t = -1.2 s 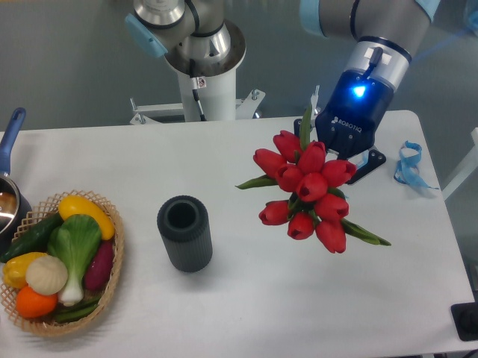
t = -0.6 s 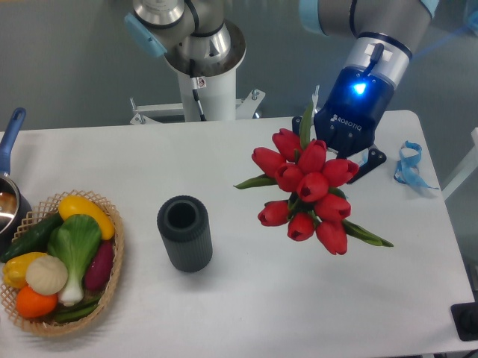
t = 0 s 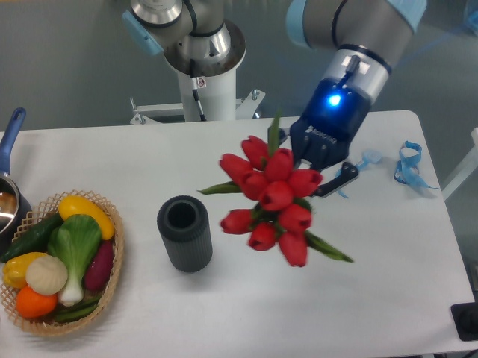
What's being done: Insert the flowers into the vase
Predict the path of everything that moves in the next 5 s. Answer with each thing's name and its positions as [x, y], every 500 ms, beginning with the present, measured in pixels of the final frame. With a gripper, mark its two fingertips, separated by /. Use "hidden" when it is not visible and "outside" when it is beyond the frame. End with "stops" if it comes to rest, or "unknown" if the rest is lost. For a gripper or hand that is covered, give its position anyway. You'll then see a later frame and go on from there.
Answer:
red tulip bouquet: [273, 198] [211, 171] [176, 154] [141, 140] [152, 148] [162, 161] [170, 178] [173, 194] [174, 205] [176, 207] [178, 208]
gripper: [293, 216]/[275, 207] [223, 204]/[208, 190] [156, 174]/[144, 158] [145, 171]/[134, 156] [155, 178]/[144, 163] [163, 187]/[152, 172] [176, 207]/[165, 193] [176, 213]/[166, 200] [178, 221]/[168, 208] [185, 228]/[171, 211] [199, 233]/[170, 197]

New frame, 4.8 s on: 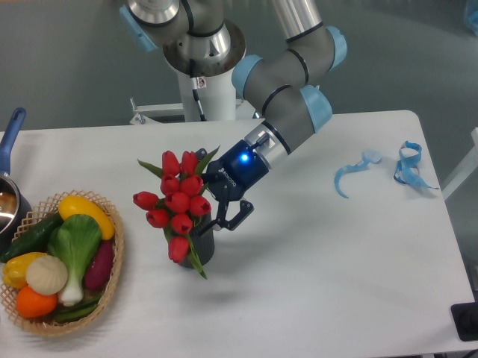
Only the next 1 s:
gripper: [198, 234]/[170, 199] [204, 228]/[174, 193] [263, 201]/[225, 176]

